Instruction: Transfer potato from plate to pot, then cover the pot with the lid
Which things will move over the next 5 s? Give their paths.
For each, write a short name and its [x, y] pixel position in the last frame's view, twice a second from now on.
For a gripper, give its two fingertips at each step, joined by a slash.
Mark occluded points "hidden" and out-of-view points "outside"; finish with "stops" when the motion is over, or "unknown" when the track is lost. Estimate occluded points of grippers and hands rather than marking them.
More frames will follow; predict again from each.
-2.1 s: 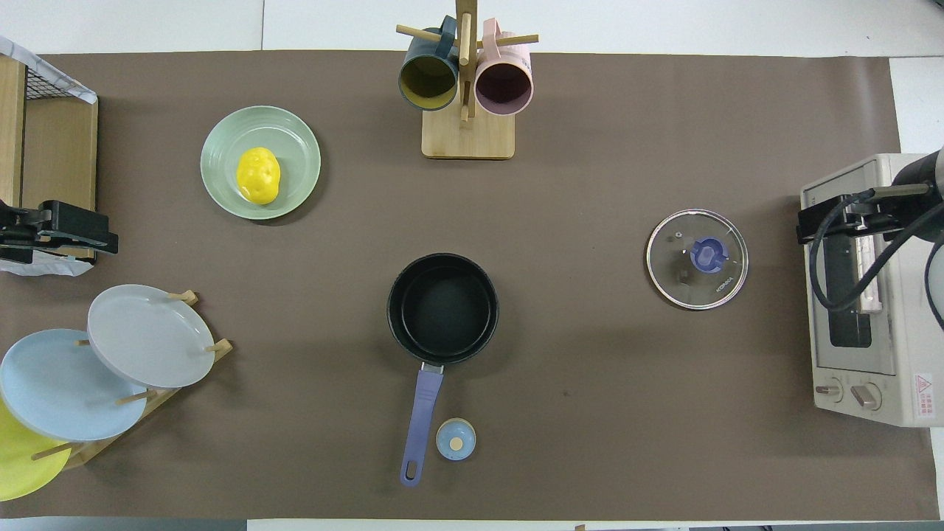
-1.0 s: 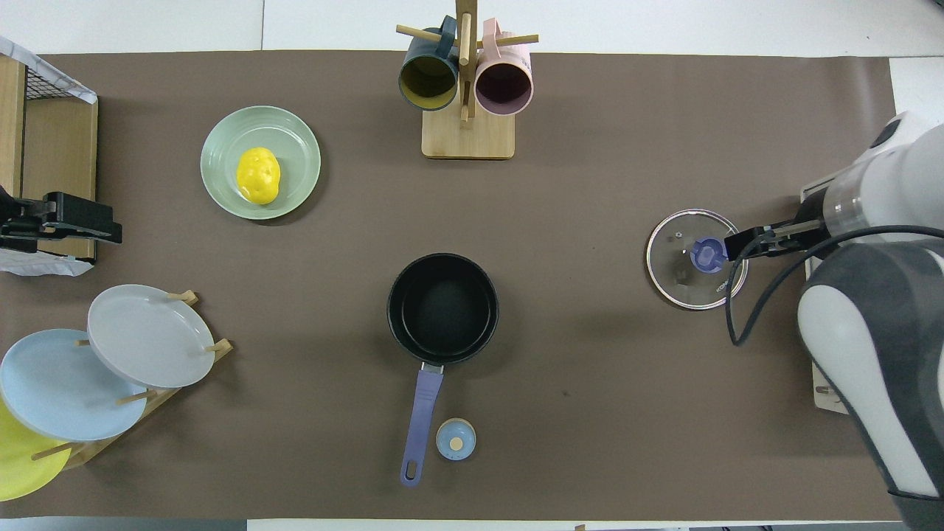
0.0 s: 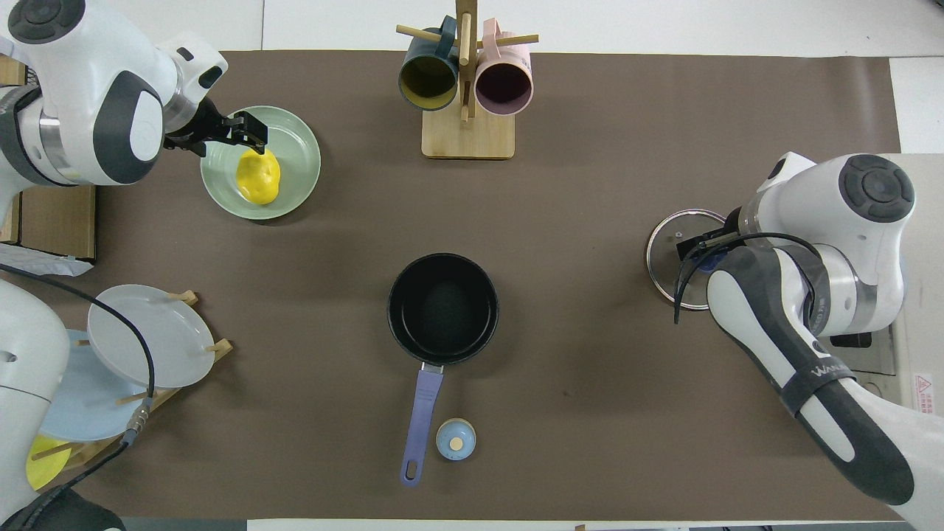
yellow potato: [258, 176] [258, 176] [258, 176] [254, 170] [284, 187] [407, 275] [441, 317] [448, 329] stops
glass lid with blue knob: [696, 260] [696, 260] [696, 260] [697, 261] [701, 258] [715, 246] [720, 251] [718, 251] [716, 251] [713, 252] [584, 269]
robot's left gripper: [255, 146]/[201, 149] [263, 150]/[210, 150] [273, 159]/[222, 159] [266, 162]/[232, 161] [263, 142]/[223, 150] [429, 251]/[387, 257] [452, 294]/[416, 297] [462, 313]/[428, 313] [460, 316]/[426, 315] [452, 295]/[396, 295] [236, 208]/[159, 213]
robot's right gripper: [740, 236]/[687, 249] [732, 238]/[681, 251] [730, 243]/[681, 256] [724, 245]/[686, 255] [722, 244]/[687, 254] [749, 226]/[705, 238] [752, 229]/[705, 242] [750, 230]/[704, 243] [748, 230]/[702, 243] [743, 230]/[697, 244] [628, 248]/[581, 258]

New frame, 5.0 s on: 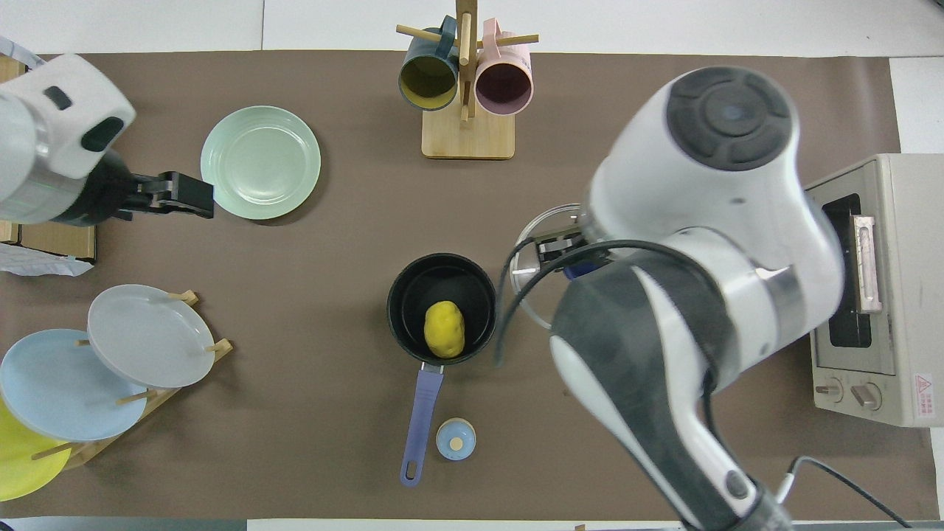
glass lid with blue knob: [577, 270] [467, 296] [437, 304] stops
robot's left gripper: [223, 207]/[146, 211] [125, 216]/[47, 217] [117, 237]/[37, 238] [106, 231]/[25, 232] [99, 243]/[19, 245] stops
robot's right gripper: [616, 251]/[569, 260] [459, 283]/[417, 290] [459, 287]/[419, 293] [462, 291]/[423, 298] [462, 295]/[422, 300] [461, 298]/[421, 302] [461, 299]/[422, 303] [467, 298]/[417, 303] [476, 283]/[415, 287] [612, 215]/[540, 217] [789, 215]/[703, 217]

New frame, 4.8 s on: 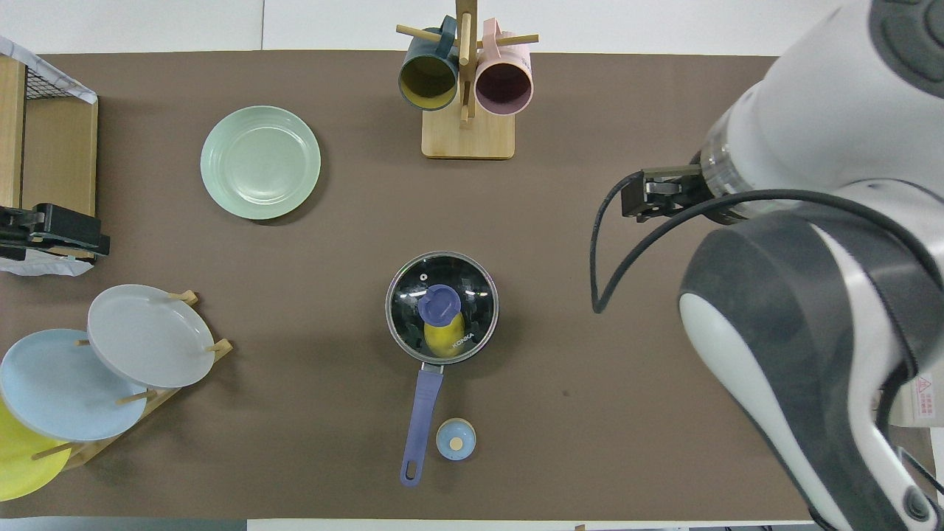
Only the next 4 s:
robot's right gripper: [715, 211]/[634, 212] [837, 229]/[751, 234] [832, 249]/[748, 254] [834, 243]/[751, 248] [854, 237]/[771, 239] [862, 238]/[778, 240] [859, 243]/[776, 244] [850, 245]/[769, 245] [881, 245]/[800, 240]

